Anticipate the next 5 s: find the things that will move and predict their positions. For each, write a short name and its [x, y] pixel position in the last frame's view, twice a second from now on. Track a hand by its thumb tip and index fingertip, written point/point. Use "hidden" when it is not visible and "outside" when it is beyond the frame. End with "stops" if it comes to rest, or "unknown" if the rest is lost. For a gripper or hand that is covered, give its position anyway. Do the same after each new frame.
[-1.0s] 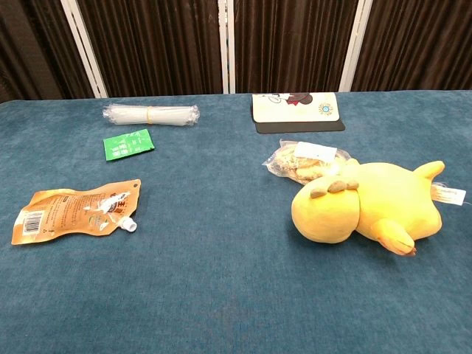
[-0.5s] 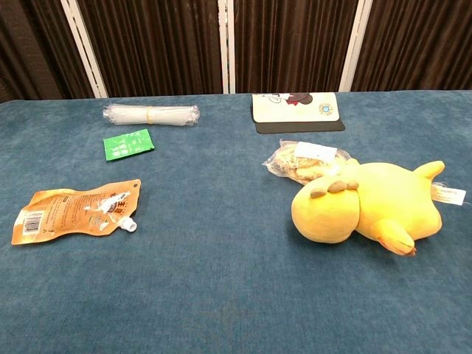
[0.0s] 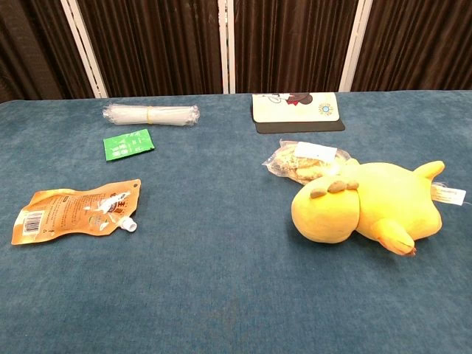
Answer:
yellow plush toy: [368, 204] [368, 204] [368, 204] [368, 204] [368, 204] [372, 204] [377, 200] [372, 204] [367, 206] [370, 203] [381, 194]
five-fingered robot hand: outside [471, 171]/[448, 124] [449, 179]/[405, 133] [410, 183]/[365, 140] [383, 200]/[345, 158] [389, 213]/[351, 167] [398, 209]/[362, 163] [387, 214]/[349, 169] [366, 218]/[326, 173] [379, 216]/[344, 170] [400, 198]/[366, 156]

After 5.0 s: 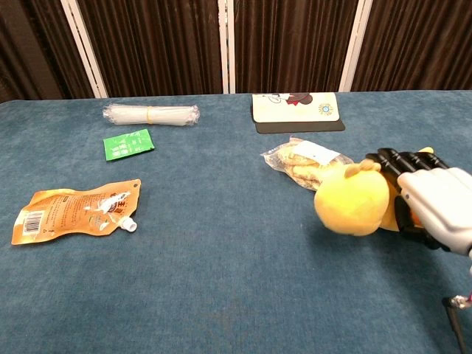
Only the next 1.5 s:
yellow plush toy: [381, 194] [372, 205] stops
five-fingered robot hand: [400, 198]/[366, 156] [383, 202]/[344, 157] [421, 180]/[381, 130] [471, 168]/[440, 117]

